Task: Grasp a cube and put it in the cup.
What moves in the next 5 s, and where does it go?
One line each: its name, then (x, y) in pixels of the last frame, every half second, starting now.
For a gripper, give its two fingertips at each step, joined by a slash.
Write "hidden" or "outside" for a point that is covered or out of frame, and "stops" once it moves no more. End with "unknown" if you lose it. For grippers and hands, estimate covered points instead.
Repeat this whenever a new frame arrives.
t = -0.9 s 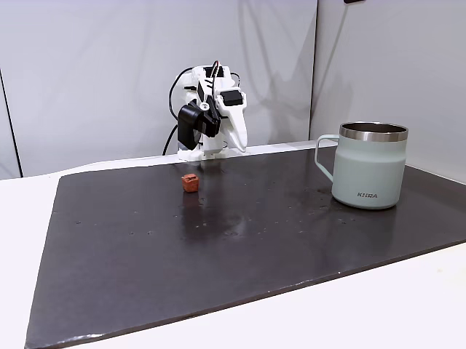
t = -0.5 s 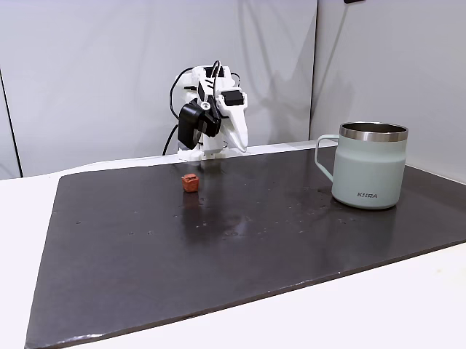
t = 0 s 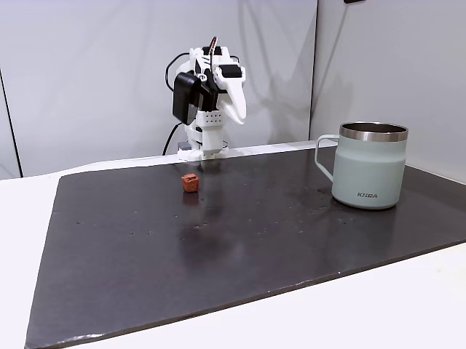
white robot gripper: (243, 119)/(241, 124) (227, 91)/(226, 97) (204, 102)/(204, 106) (200, 117)/(200, 120) (196, 132)/(195, 133) (191, 144)/(191, 143) (195, 151)/(192, 149) (200, 158)/(192, 153) (194, 172)/(186, 164) (195, 185)/(186, 177) (195, 195)/(186, 184)

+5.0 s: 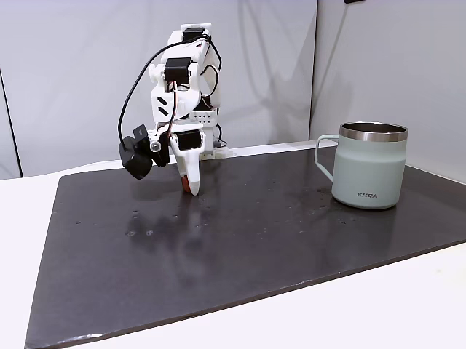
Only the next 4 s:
small red-orange cube: (190, 182) (188, 181) (194, 155) (199, 122) (208, 101) (236, 97) (316, 101) (375, 113) hidden
white robot gripper: (195, 195)/(186, 184) (191, 190)/(186, 184) (198, 163)/(193, 158) (202, 129)/(198, 126) (212, 107)/(206, 107) (242, 103)/(233, 105) (326, 104)/(311, 113) (387, 115)/(368, 124) (400, 111)/(373, 125)

